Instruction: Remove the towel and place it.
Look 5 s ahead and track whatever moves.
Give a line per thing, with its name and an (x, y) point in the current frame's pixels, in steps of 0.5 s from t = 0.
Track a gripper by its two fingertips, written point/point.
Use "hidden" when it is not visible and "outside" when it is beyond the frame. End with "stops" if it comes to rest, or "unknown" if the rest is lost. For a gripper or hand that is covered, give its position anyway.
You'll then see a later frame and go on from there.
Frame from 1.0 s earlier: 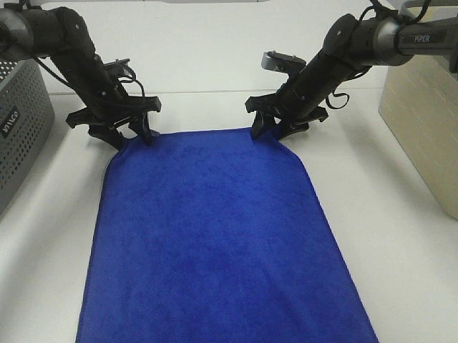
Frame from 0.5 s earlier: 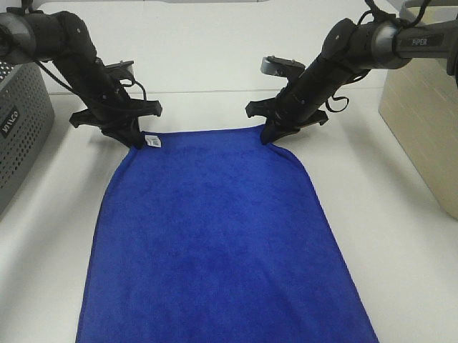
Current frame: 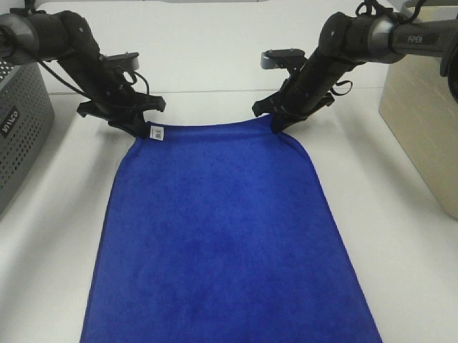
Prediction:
blue towel: (223, 244) (228, 233) (235, 229) stops
left gripper: (142, 137)/(147, 136) (152, 108)/(156, 106) (171, 91)/(177, 88) (172, 87)/(179, 85) (174, 89)/(180, 86) (174, 88)/(180, 86) (168, 86)/(181, 85) (161, 75)/(178, 77) (113, 54)/(150, 61) (65, 3)/(112, 9) outside
right gripper: (273, 131)/(277, 131) (268, 99)/(272, 101) (270, 85)/(273, 89) (268, 91)/(271, 95) (268, 86)/(271, 91) (268, 90)/(271, 95) (271, 92)/(282, 97) (283, 77)/(298, 77) (298, 51)/(336, 42) (324, 8)/(373, 7) outside

